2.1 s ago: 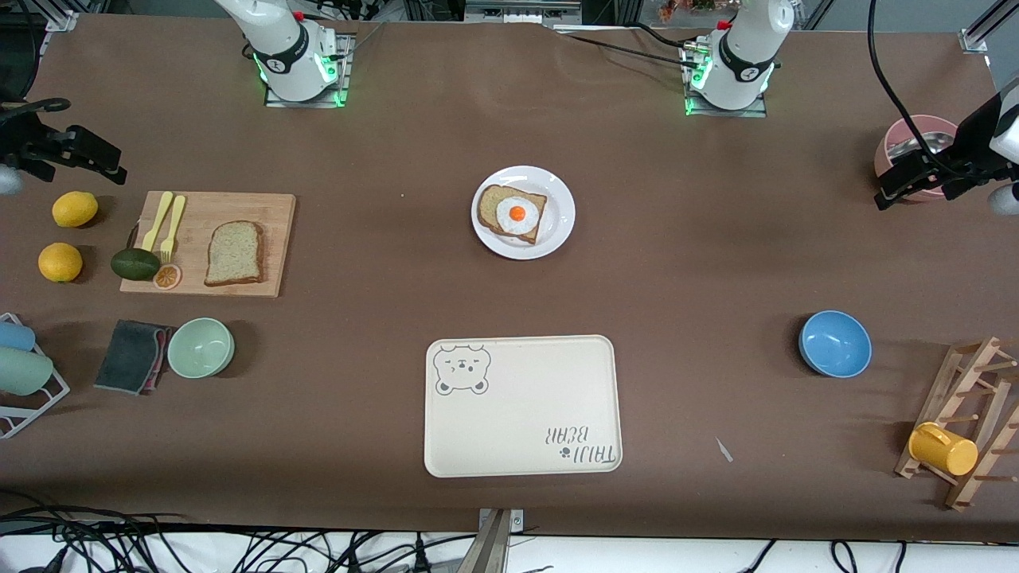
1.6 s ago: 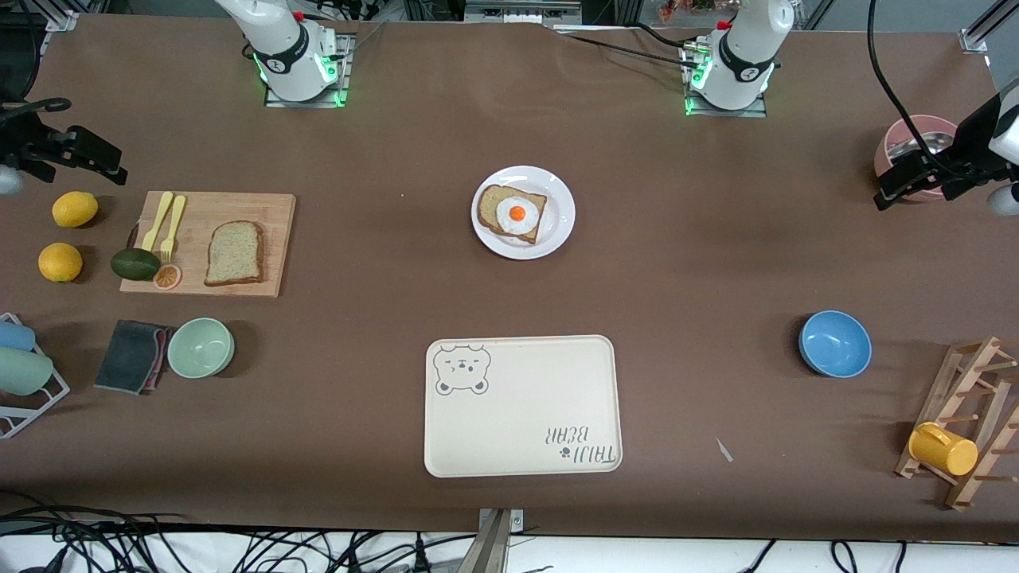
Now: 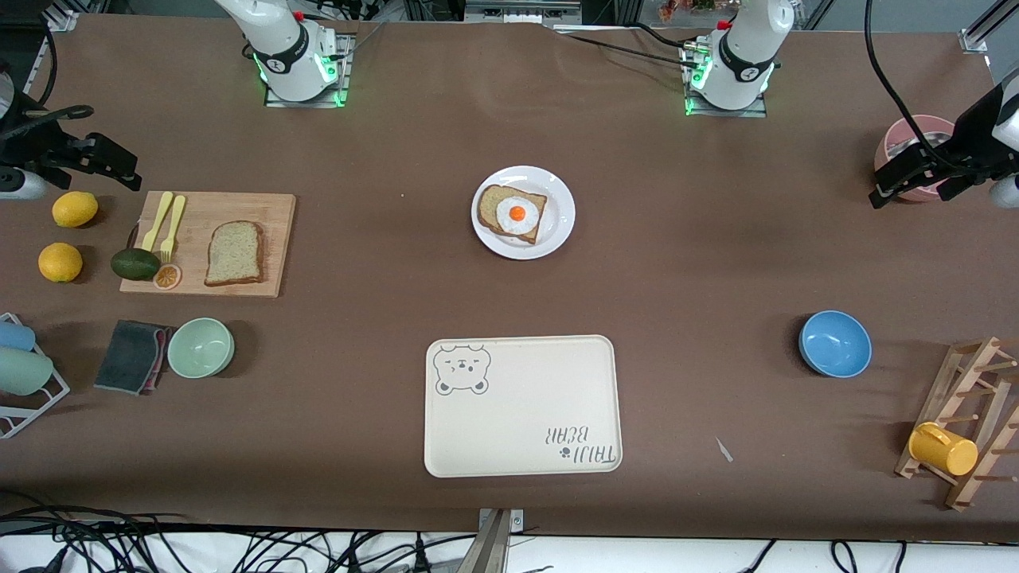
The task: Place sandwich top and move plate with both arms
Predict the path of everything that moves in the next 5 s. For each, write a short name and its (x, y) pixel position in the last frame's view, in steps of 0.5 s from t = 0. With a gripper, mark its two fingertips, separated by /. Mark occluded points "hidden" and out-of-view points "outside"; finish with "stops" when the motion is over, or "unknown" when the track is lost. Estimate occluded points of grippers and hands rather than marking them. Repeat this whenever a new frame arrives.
robot's right gripper: (72, 184)/(136, 185) (86, 188)/(148, 189) (141, 212)/(196, 212) (164, 221)/(216, 218) (184, 229)/(235, 225) (186, 238)/(236, 234) (192, 245)/(240, 242) (207, 249)/(253, 248) (232, 247)/(269, 248) stops

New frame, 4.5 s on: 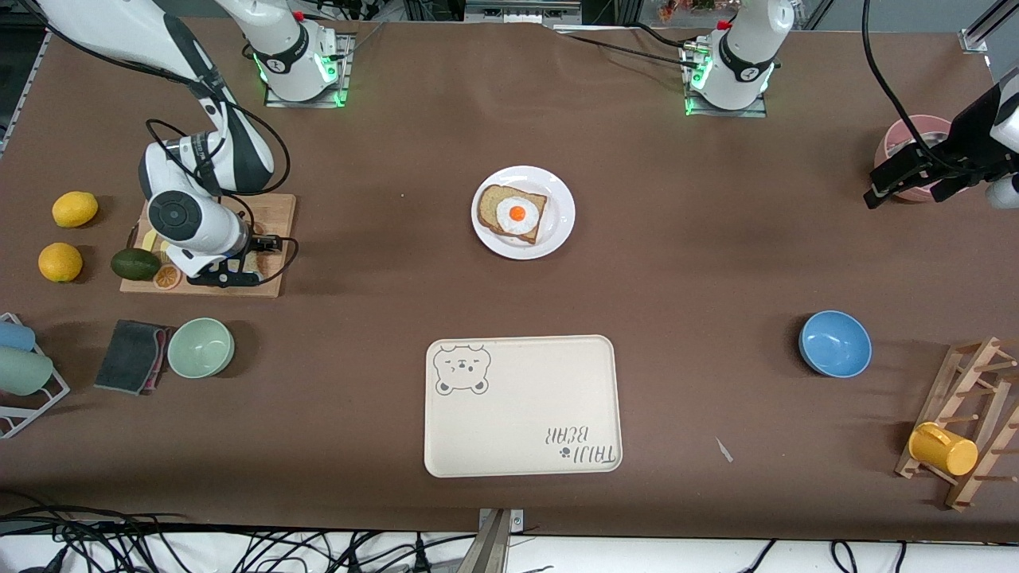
plain bread slice: (234, 253) (232, 253) (231, 253) (229, 253) (227, 253) (210, 249) (249, 242) (340, 236) (449, 225) (477, 217) (504, 209)
robot's right gripper: (239, 246)/(271, 248) (239, 245)/(266, 247) (246, 247)/(257, 248) (247, 247)/(254, 247) (248, 245)/(251, 246) (230, 236)/(233, 237) (274, 232)/(277, 233) (360, 228)/(364, 229) (477, 208)/(480, 209) (524, 196)/(527, 196) (529, 198)/(532, 199)

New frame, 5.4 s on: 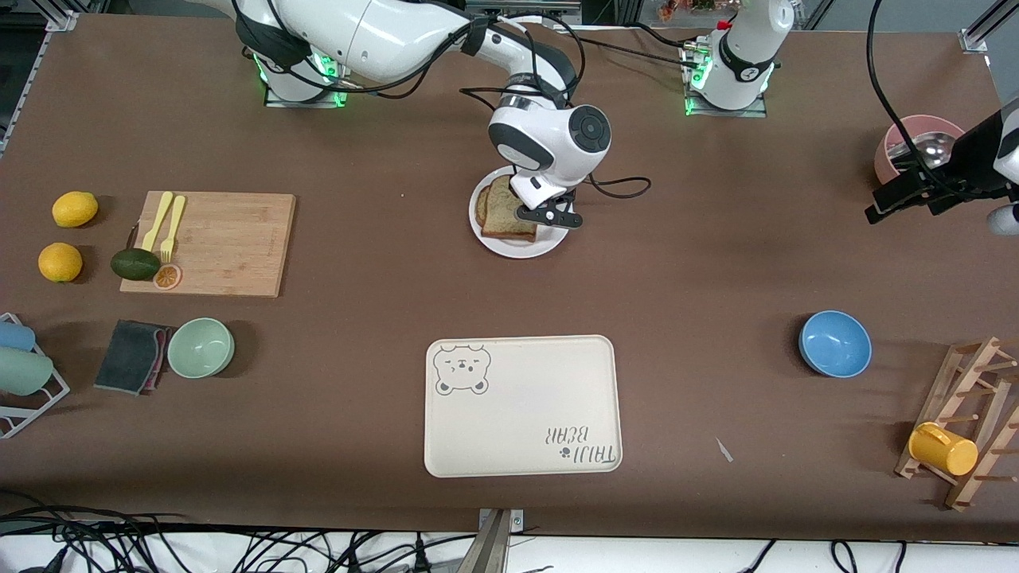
robot's left gripper: (870, 217)/(928, 209) (857, 229)/(914, 221) (825, 265)/(874, 257) (758, 290)/(796, 281) (700, 274)/(728, 269) (629, 252)/(658, 253) (603, 247)/(633, 248) (597, 241)/(625, 247) (584, 228)/(609, 236) (569, 205)/(591, 218) (558, 197)/(580, 209)
robot's right gripper: (525, 200)/(536, 202) (475, 182)/(519, 193) (310, 210)/(363, 223) (186, 221)/(236, 237) (100, 213)/(149, 231) (85, 199)/(138, 216) (86, 199)/(140, 215) (80, 200)/(134, 216) (82, 199)/(137, 215) (88, 199)/(142, 215) (90, 198)/(145, 214)

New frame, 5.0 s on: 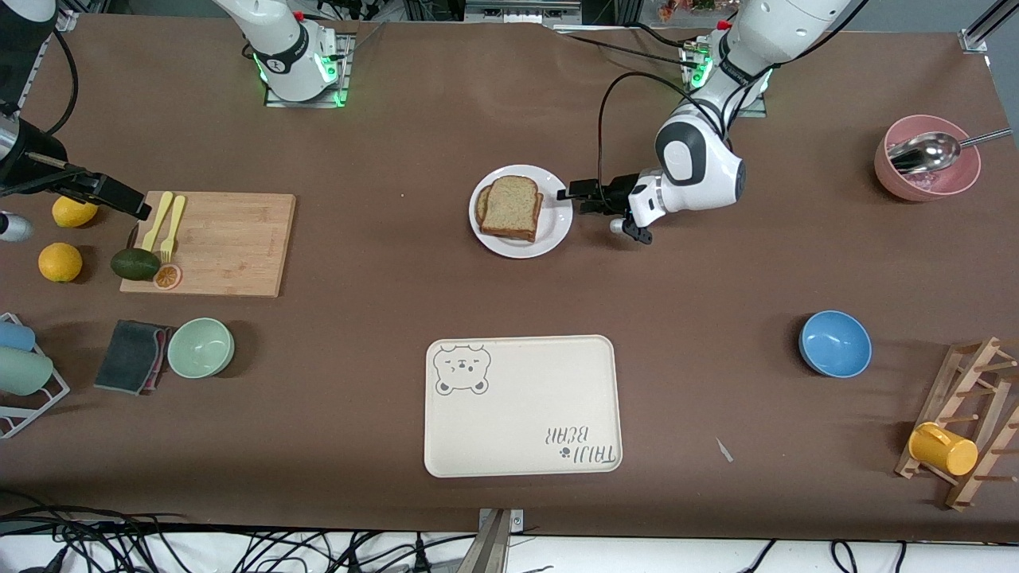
plain bread slice: (509, 207) (509, 207) (508, 208) (501, 212) (498, 231) (501, 267) (513, 327) (525, 388) (531, 409) (534, 418) (536, 424)
white round plate: (522, 212) (522, 212) (520, 212) (512, 215) (509, 232) (511, 268) (521, 325) (531, 383) (537, 403) (538, 410) (538, 417)
toast with fried egg: (509, 212) (509, 212) (508, 212) (501, 217) (498, 234) (498, 270) (507, 331) (515, 392) (523, 414) (526, 421) (527, 428)
robot's left gripper: (557, 196)/(579, 208) (552, 198)/(573, 208) (547, 205)/(558, 210) (548, 209)/(549, 209) (544, 222)/(545, 222) (549, 252)/(550, 252) (561, 307)/(561, 308) (565, 359)/(566, 359) (568, 376)/(569, 376) (566, 383)/(569, 382) (566, 387)/(578, 383)
robot's right gripper: (91, 198)/(146, 213) (90, 198)/(145, 213) (98, 198)/(154, 212) (123, 199)/(182, 209) stops

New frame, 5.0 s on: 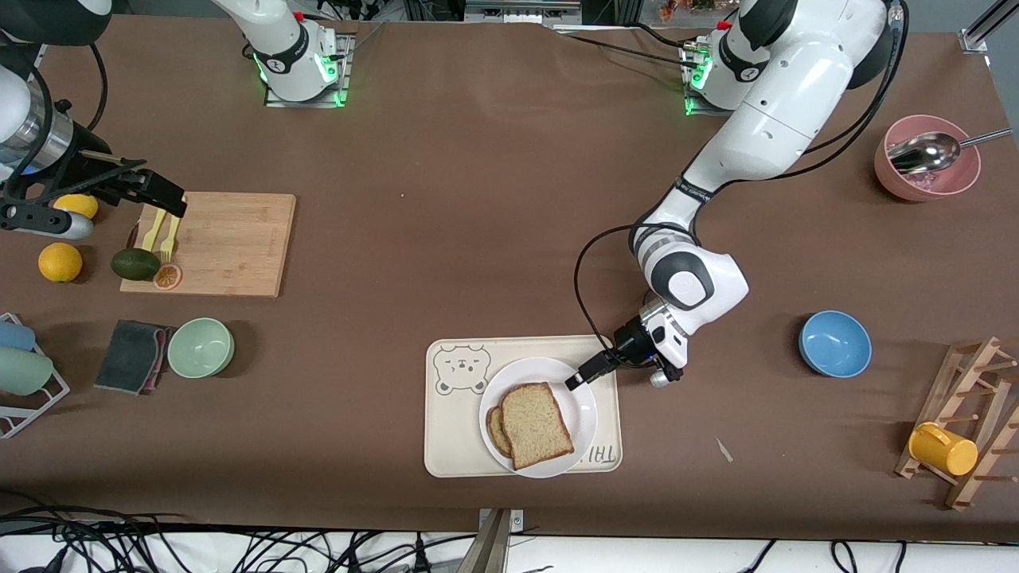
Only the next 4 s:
robot's left gripper: (566, 387)/(579, 383) (574, 360)/(592, 356) (602, 315)/(626, 318) (632, 283)/(663, 294) (706, 270)/(738, 290) (760, 263)/(804, 274) (800, 238)/(851, 233) (833, 196)/(889, 187) (861, 188)/(922, 177)

